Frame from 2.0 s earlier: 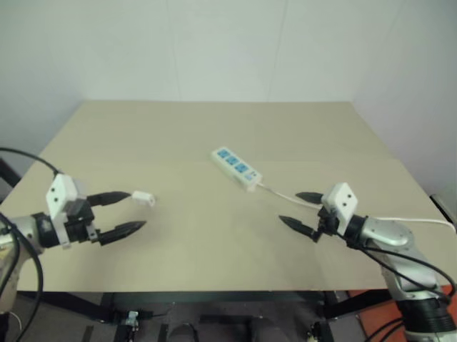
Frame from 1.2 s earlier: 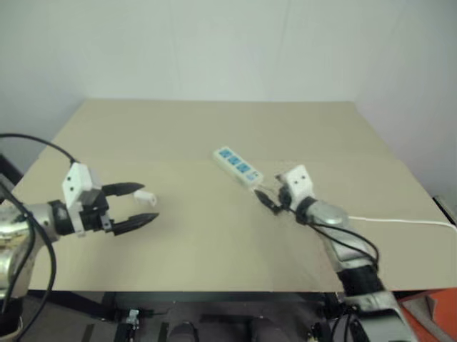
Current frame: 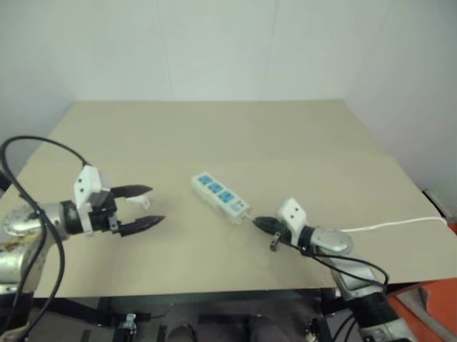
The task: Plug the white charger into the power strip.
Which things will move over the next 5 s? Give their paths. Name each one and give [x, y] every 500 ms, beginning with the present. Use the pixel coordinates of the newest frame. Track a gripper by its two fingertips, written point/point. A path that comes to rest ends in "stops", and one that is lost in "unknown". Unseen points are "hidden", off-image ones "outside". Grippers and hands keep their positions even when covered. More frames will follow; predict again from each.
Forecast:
white power strip with blue sockets: [221, 198] [220, 199] [218, 197] [214, 199] [213, 198] [210, 201] [215, 213] [211, 222] [210, 222] [208, 221] [205, 222]
white charger: [138, 202] [139, 201] [139, 202] [138, 202] [136, 202] [135, 203] [136, 201] [137, 201] [137, 201] [146, 196] [168, 183]
left gripper: [153, 189]/[166, 217] [156, 188]/[168, 217] [156, 190]/[167, 218] [156, 190]/[167, 219] [156, 191]/[167, 219] [155, 189]/[163, 217] [148, 174]/[147, 202] [144, 181]/[135, 207] [143, 192]/[133, 215] [152, 189]/[145, 210] [174, 176]/[171, 193]
right gripper: [255, 218]/[252, 221] [253, 195]/[236, 212] [235, 194]/[218, 212] [233, 194]/[216, 212] [232, 195]/[215, 213] [231, 197]/[216, 215] [236, 203]/[227, 226] [233, 209]/[227, 235] [232, 210]/[225, 236] [230, 209]/[223, 235] [226, 210]/[220, 235]

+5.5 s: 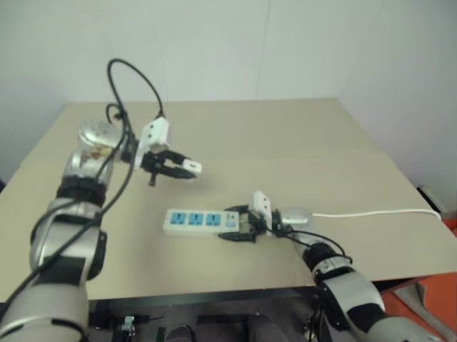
white charger: [191, 170] [196, 180] [202, 183] [209, 193] [214, 205] [218, 217] [217, 219] [215, 221] [213, 223] [216, 222] [218, 222]
left gripper: [196, 163]/[196, 177] [201, 174]/[203, 186] [207, 176]/[211, 188] [214, 185]/[218, 196] [218, 198]/[221, 208] [222, 210]/[225, 221] [221, 213]/[224, 224] [219, 215]/[222, 226] [216, 212]/[219, 226] [205, 186]/[209, 213] [177, 160]/[179, 190]
right gripper: [223, 210]/[217, 235] [224, 211]/[219, 236] [225, 212]/[220, 238] [225, 212]/[221, 239] [225, 212]/[221, 239] [226, 212]/[221, 239] [225, 213]/[220, 240] [223, 214]/[218, 240] [223, 215]/[218, 241] [227, 214]/[224, 240] [239, 213]/[239, 241]

